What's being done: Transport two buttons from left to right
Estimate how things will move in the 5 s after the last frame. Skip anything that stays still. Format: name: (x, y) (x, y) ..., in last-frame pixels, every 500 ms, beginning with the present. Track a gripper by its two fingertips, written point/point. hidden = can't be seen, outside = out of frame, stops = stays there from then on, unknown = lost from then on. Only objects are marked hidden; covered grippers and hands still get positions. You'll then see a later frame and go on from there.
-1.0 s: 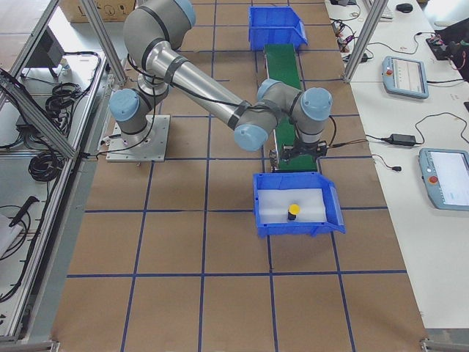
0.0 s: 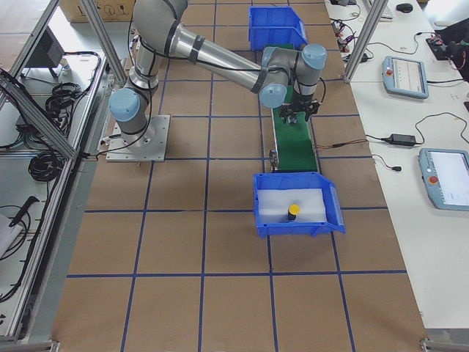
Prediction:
red push button: (293, 118) (293, 120) (294, 121) (294, 123) (295, 124) (295, 127) (300, 145) (303, 164) (296, 186) (293, 193) (293, 195)
robot's right gripper: (285, 122)/(305, 121) (284, 122)/(304, 122) (282, 123)/(302, 123) (282, 124)/(302, 123) (283, 125)/(302, 125) (286, 129)/(301, 128) (295, 135)/(303, 135) (298, 164)/(308, 164) (292, 191)/(301, 190) (283, 199)/(291, 199) (280, 200)/(290, 199)

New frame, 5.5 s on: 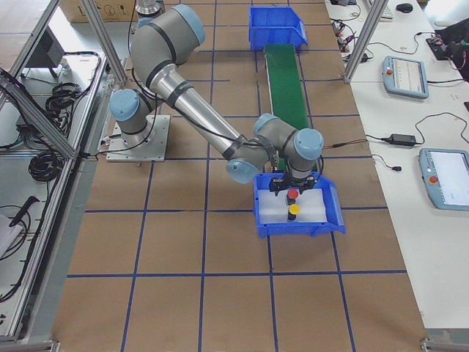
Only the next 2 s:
robot's right gripper: (277, 192)/(300, 191) (263, 160)/(289, 162) (248, 102)/(272, 110) (241, 54)/(261, 64) (241, 34)/(253, 46)

